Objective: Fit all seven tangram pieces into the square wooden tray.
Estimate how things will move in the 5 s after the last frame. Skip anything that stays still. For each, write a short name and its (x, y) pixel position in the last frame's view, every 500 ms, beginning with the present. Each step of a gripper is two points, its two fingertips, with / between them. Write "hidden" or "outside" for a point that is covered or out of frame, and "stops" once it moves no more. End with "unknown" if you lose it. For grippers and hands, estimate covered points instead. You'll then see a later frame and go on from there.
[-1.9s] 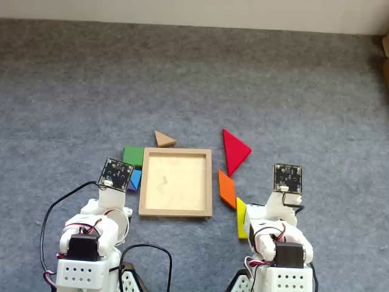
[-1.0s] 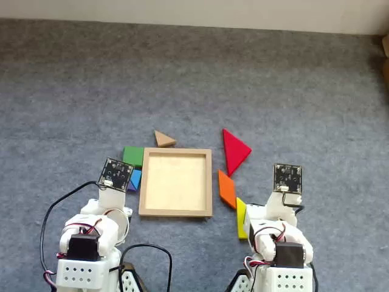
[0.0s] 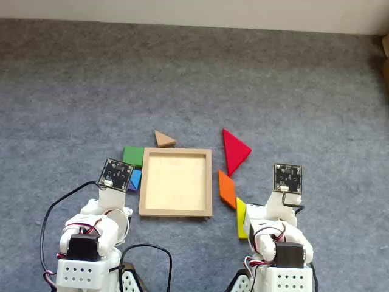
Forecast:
large yellow triangle: (251, 224) (251, 224) (251, 224) (251, 224) hidden hidden (257, 221) (259, 192) (228, 171) (189, 155) (179, 155)
right gripper: (255, 206)/(262, 206) (275, 178)/(281, 176) (271, 199)/(280, 197) (250, 224)/(268, 213) (245, 233)/(267, 214) (244, 230)/(262, 213) (249, 226)/(266, 213) (253, 197)/(270, 184) (226, 180)/(236, 163) (191, 167)/(194, 146) (183, 160)/(184, 138)

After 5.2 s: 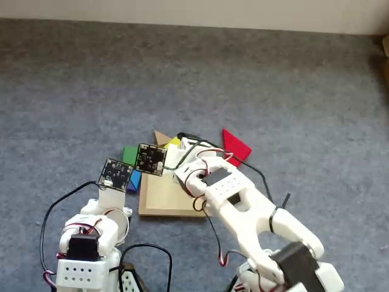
large yellow triangle: (177, 156) hidden (175, 163) (183, 178) (182, 189) (180, 194) (177, 200) stops
right gripper: (182, 158)/(183, 135) (179, 164)/(185, 141) (173, 170)/(187, 154) (178, 184)/(190, 167) (178, 195)/(188, 177) (178, 203)/(187, 184) (177, 210)/(185, 190) (193, 192)/(206, 177) (209, 173)/(227, 164) (226, 155)/(248, 151) (223, 152)/(251, 148)

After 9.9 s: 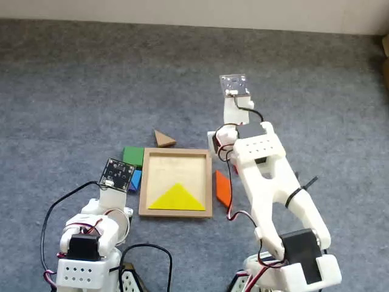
large red triangle: (238, 150) (238, 150) (238, 150) (238, 152) (237, 161) (236, 163) (234, 162) (231, 159) stops
orange parallelogram: (224, 190) (224, 190) (224, 190) (224, 190) (224, 190) (224, 190) (225, 192) (227, 195) (228, 198) stops
right gripper: (223, 152)/(250, 150) (224, 153)/(251, 149) (226, 153)/(252, 148) (228, 153)/(251, 149) (228, 152)/(245, 150) (229, 153)/(251, 154) (224, 158)/(250, 162) (221, 156)/(245, 163) (220, 155)/(244, 164) stops

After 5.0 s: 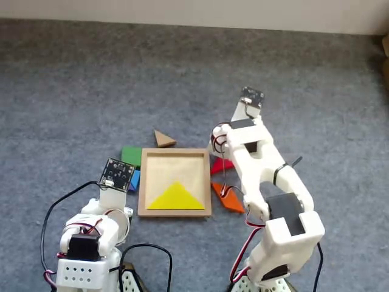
large red triangle: (231, 159) (226, 154) (216, 136) (216, 136) (216, 136) (228, 136) (237, 144) (243, 163) (245, 171) stops
right gripper: (219, 155)/(241, 164) (217, 155)/(236, 160) (219, 151)/(233, 153) (213, 153)/(233, 152) (205, 136)/(226, 131) (219, 135)/(237, 130) (232, 139)/(249, 133) (244, 151)/(263, 139) (247, 161)/(266, 146) (244, 169)/(262, 154) (240, 178)/(258, 161)

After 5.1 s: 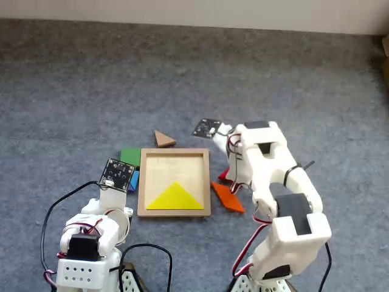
large red triangle: (244, 170) (240, 167) (236, 164) (233, 162) (233, 161) (234, 159) (236, 162) (241, 174) (249, 189) (252, 194) (256, 195)
right gripper: (239, 179)/(258, 163) (237, 176)/(254, 160) (234, 173)/(251, 156) (230, 171)/(248, 153) (226, 169)/(246, 149) (227, 167)/(244, 149) (229, 171)/(244, 154) (233, 177)/(247, 163) (238, 184)/(253, 172) (240, 192)/(259, 179) (244, 195)/(263, 183)

